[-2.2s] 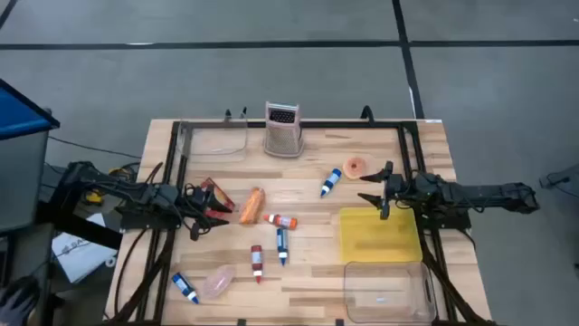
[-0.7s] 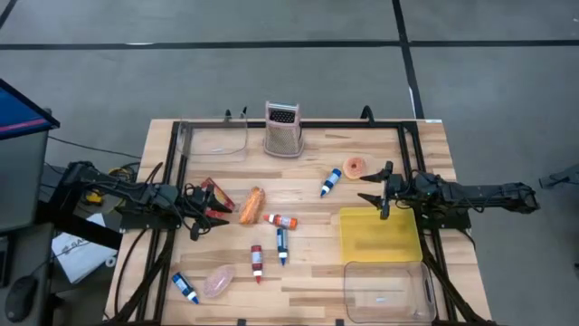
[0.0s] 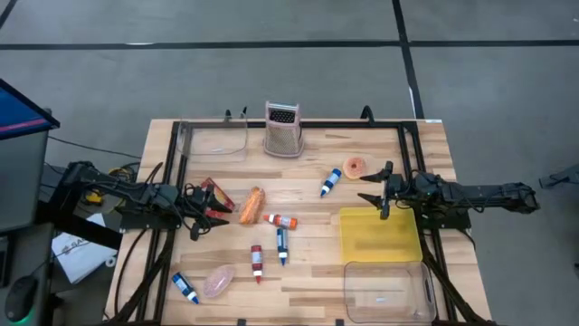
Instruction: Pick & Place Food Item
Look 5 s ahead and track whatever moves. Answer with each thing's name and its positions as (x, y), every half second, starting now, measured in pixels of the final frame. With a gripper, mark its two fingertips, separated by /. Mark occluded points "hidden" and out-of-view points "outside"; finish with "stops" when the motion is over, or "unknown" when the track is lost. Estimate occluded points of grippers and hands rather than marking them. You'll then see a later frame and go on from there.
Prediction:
robot's left gripper: (232, 213)/(229, 223) (232, 213)/(229, 223) (232, 210)/(229, 220) (228, 195)/(224, 206) (217, 197)/(212, 209) (200, 184)/(200, 199) (226, 170)/(231, 184) (230, 167)/(235, 181) stops
robot's right gripper: (357, 193)/(359, 179) (357, 193)/(359, 179) (357, 193)/(359, 179) (357, 192)/(359, 178) (361, 198)/(359, 183) (358, 204)/(356, 189) (337, 204)/(337, 190) (334, 197)/(328, 183) (335, 198)/(324, 188) stops

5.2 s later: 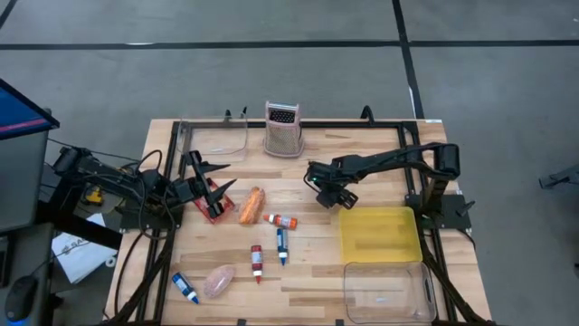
blue glue bottle: hidden hidden hidden (329, 181) (348, 215) (364, 258) (364, 279) (357, 283) stops
robot's left gripper: (231, 166)/(237, 179) (231, 166)/(237, 179) (231, 166)/(237, 179) (231, 166)/(237, 179) (231, 174)/(235, 188) (230, 191)/(229, 206) (233, 207)/(230, 222) (230, 214)/(226, 229) stops
robot's right gripper: (332, 198)/(322, 189) (328, 191)/(319, 183) (327, 190)/(323, 186) (324, 182)/(323, 176) (347, 221)/(347, 214) (367, 267)/(367, 259) (360, 288)/(361, 281) (353, 285)/(355, 278) (353, 284)/(355, 277) (352, 280)/(354, 273) (352, 282)/(355, 270)

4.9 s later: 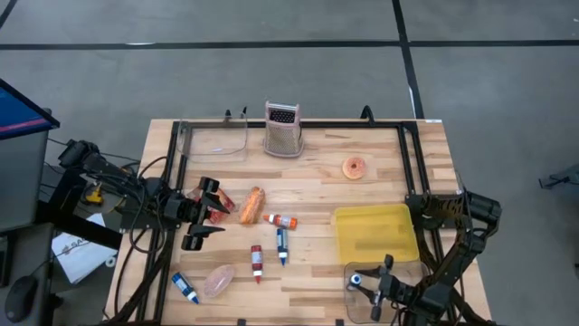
robot's right gripper: (352, 282)/(355, 271) (353, 281)/(356, 270) (355, 281)/(359, 268) (346, 278)/(348, 264) (317, 273)/(311, 264) (294, 271)/(289, 265) (283, 272)/(277, 267) (289, 266)/(283, 264) (287, 260)/(280, 259) (287, 260)/(280, 260) (287, 264)/(280, 264)

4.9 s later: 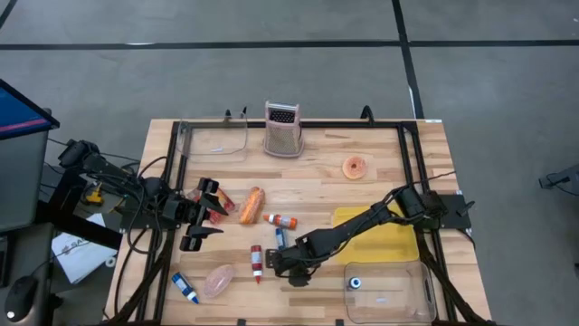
blue glue bottle: (282, 244) (280, 244) (281, 250) (283, 256) (285, 262) (313, 257) (340, 260) (368, 269) (383, 288) (377, 298) (367, 302)
robot's right gripper: (288, 263)/(281, 263) (278, 260)/(273, 260) (275, 262)/(274, 262) (272, 275)/(272, 275) (284, 273)/(284, 273) (312, 268)/(312, 268) (342, 269)/(343, 269) (370, 274)/(370, 273) (386, 292)/(386, 292) (381, 304)/(381, 304) (366, 300)/(366, 300)

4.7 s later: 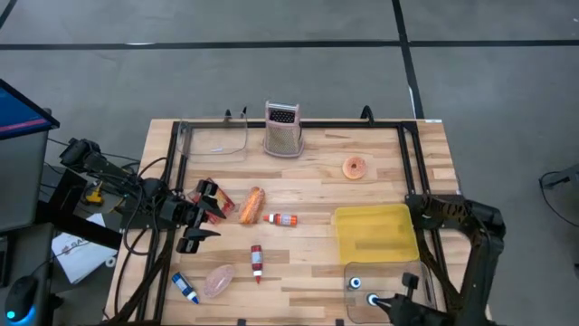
blue glue bottle: (373, 300) (364, 303) (358, 305) stops
robot's left gripper: (225, 219)/(220, 235) (225, 219)/(220, 235) (225, 219)/(220, 235) (225, 219)/(220, 235) (225, 219)/(220, 235) (225, 219)/(220, 235) (225, 219)/(221, 234) (239, 206)/(238, 220) (245, 209)/(245, 223) (199, 246)/(200, 260) (181, 274)/(181, 289)
robot's right gripper: (373, 299)/(373, 299) (363, 303)/(363, 303) (360, 303)/(360, 303) (358, 303)/(358, 303) (358, 304)/(358, 304) (357, 305)/(358, 300) (358, 295)/(359, 290) (342, 277)/(343, 272) (356, 292)/(357, 286) (358, 292)/(359, 286) (364, 296)/(365, 290)

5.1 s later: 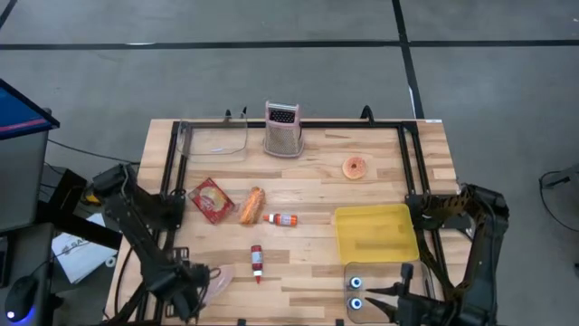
blue glue bottle: hidden hidden hidden hidden hidden hidden (261, 256) (290, 258) (298, 260) stops
robot's left gripper: (180, 278)/(179, 293) (187, 280)/(184, 299) (190, 281)/(186, 300) (191, 283)/(188, 301) (190, 288)/(189, 296) (204, 278)/(203, 286) (259, 254)/(258, 262) (301, 254)/(300, 263) (306, 258)/(305, 266) (302, 259)/(302, 267) (301, 258)/(300, 267)

